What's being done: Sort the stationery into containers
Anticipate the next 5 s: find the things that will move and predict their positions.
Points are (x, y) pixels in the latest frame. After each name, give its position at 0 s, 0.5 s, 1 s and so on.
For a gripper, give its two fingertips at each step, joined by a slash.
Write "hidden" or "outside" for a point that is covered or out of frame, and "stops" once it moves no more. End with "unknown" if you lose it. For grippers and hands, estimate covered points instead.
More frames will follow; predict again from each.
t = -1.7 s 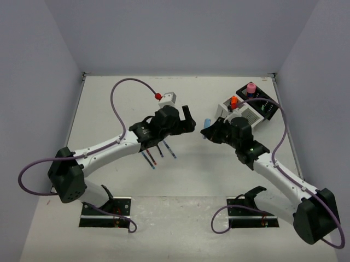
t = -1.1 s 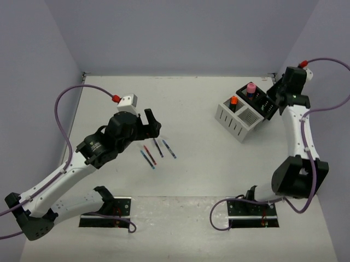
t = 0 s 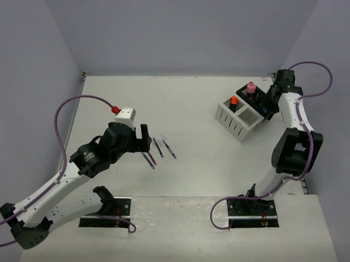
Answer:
blue pen: (170, 149) (170, 149) (170, 149) (170, 149) (170, 149) (174, 147) (185, 142) (201, 135) (207, 133) (206, 133) (197, 141)
robot's left gripper: (129, 137)/(150, 139) (131, 141)/(151, 140) (129, 150)/(146, 142) (111, 141)/(129, 129) (108, 144)/(128, 135) (109, 144)/(129, 136) (135, 132)/(153, 124) (163, 134)/(171, 129) (163, 137)/(168, 133) (159, 138)/(164, 134) (162, 136)/(163, 135)
robot's right gripper: (263, 109)/(268, 111) (248, 98)/(255, 101) (194, 133)/(201, 132) (166, 150)/(172, 148) (168, 147)/(171, 146) (170, 147)/(171, 147) (201, 120)/(202, 120) (207, 131)/(208, 131) stops

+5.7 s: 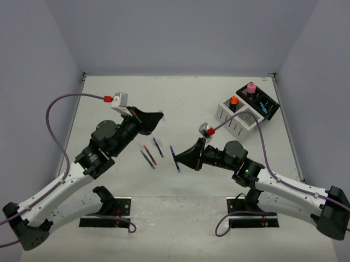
blue pen: (175, 158) (171, 158) (172, 155) (172, 153) (171, 151) (170, 148) (167, 143) (165, 141) stops
clear pen cap: (162, 116) (170, 133) (169, 133) (169, 133) (169, 132) (168, 130) (164, 126) (162, 122) (157, 120) (159, 123) (159, 122)
robot's left gripper: (161, 114)/(162, 114) (169, 130)/(170, 131) (168, 130)/(169, 131) (168, 130)/(169, 131) (168, 130)/(169, 131) (168, 127)/(169, 128) (164, 123)/(164, 123) (163, 120)/(164, 121) (164, 123)/(165, 125) (167, 129)/(167, 129) (166, 128)/(167, 128)
robot's right gripper: (175, 157)/(175, 157) (171, 157)/(171, 156) (172, 154)/(172, 154) (172, 152)/(172, 152) (171, 150)/(171, 150) (170, 147)/(171, 147) (168, 141)/(168, 141) (165, 139)/(165, 139) (165, 136)/(166, 135) (164, 135)/(166, 133) (158, 147)/(160, 142)

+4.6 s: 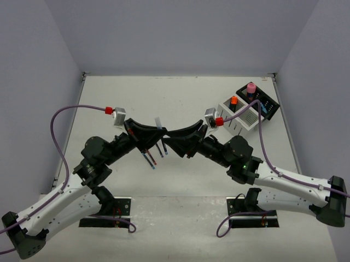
blue pen: (162, 139) (163, 139) (164, 140) (165, 140) (166, 142) (165, 144) (163, 143) (155, 140) (157, 143) (167, 145) (168, 146)
clear pen cap: (158, 123) (160, 122) (161, 123) (162, 125) (162, 128) (161, 131) (159, 129) (149, 127) (151, 130) (163, 130) (165, 133)
robot's left gripper: (166, 129)/(166, 130) (168, 128)/(168, 129) (169, 130)/(169, 131) (166, 126)/(169, 133) (159, 118)/(162, 126) (164, 121)/(164, 123) (163, 122)/(163, 123) (150, 116)/(150, 117) (152, 119)/(152, 120) (153, 118)/(159, 130) (167, 123)/(168, 127)
robot's right gripper: (163, 138)/(166, 132) (157, 148)/(158, 145) (156, 143)/(157, 141) (157, 143)/(157, 143) (158, 147)/(158, 146) (158, 149)/(158, 148) (158, 146)/(158, 145) (145, 140)/(145, 139) (148, 147)/(148, 146) (159, 148)/(159, 147) (160, 150)/(160, 149)

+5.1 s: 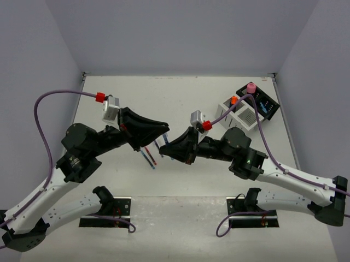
blue pen: (168, 146) (163, 143) (160, 142) (201, 117) hidden hidden hidden hidden (247, 116) stops
clear pen cap: (165, 133) (162, 131) (161, 130) (206, 105) hidden hidden hidden hidden (247, 111) stops
robot's left gripper: (168, 124)/(168, 126) (165, 127)/(166, 128) (166, 122)/(166, 123) (140, 116)/(156, 120) (127, 134)/(145, 136) (126, 140)/(145, 143) (126, 140)/(145, 143) (126, 140)/(145, 143) (113, 142)/(134, 139) (109, 142)/(131, 138) (109, 142)/(131, 138)
robot's right gripper: (160, 150)/(160, 149) (158, 146)/(159, 145) (152, 143)/(153, 142) (195, 118)/(196, 118) (255, 108)/(256, 109) (252, 112)/(253, 112) (251, 112)/(252, 112) (247, 110)/(253, 114) (202, 112)/(208, 112) (161, 147)/(163, 146) (158, 148)/(160, 147)

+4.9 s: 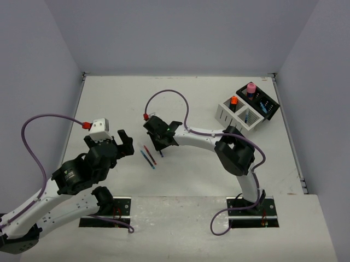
purple pen: (158, 147) (158, 147) (158, 147) (159, 146) (170, 130) (184, 136) (183, 138) (182, 138) (179, 141) (172, 146) (157, 161)
clear pen cap: (140, 146) (140, 146) (140, 146) (140, 146) hidden (140, 146) (140, 146) (140, 146) (140, 146) hidden (139, 128)
robot's left gripper: (109, 142)/(131, 138) (110, 142)/(132, 139) (110, 142)/(131, 139) (110, 142)/(131, 139) (114, 146)/(135, 140) (127, 142)/(139, 137) (133, 144)/(141, 140) (135, 146)/(141, 143) (138, 144)/(139, 144) (135, 137)/(136, 136) (136, 124)/(137, 124)
robot's right gripper: (158, 148)/(160, 147) (158, 148)/(160, 147) (158, 147)/(160, 146) (159, 147)/(160, 146) (165, 128)/(165, 127) (184, 136)/(185, 136) (183, 137)/(184, 137) (182, 138)/(183, 137) (182, 139)/(183, 138) (172, 146)/(172, 146) (154, 163)/(155, 163)

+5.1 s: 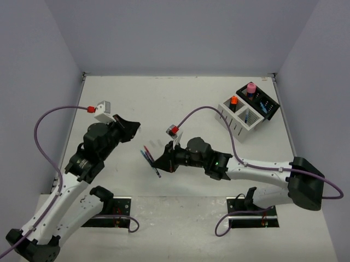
purple pen: (153, 165) (149, 162) (149, 158) (148, 154) (146, 155) stops
robot's left gripper: (137, 124)/(138, 123) (139, 126)/(140, 127) (137, 130)/(138, 131) (139, 130)/(139, 131) (137, 127)/(137, 128) stops
robot's right gripper: (153, 164)/(153, 164) (148, 163)/(149, 162) (150, 161)/(150, 160) (148, 155)/(148, 154) (147, 155)/(147, 154) (146, 155)/(146, 154) (145, 154)/(146, 154) stops

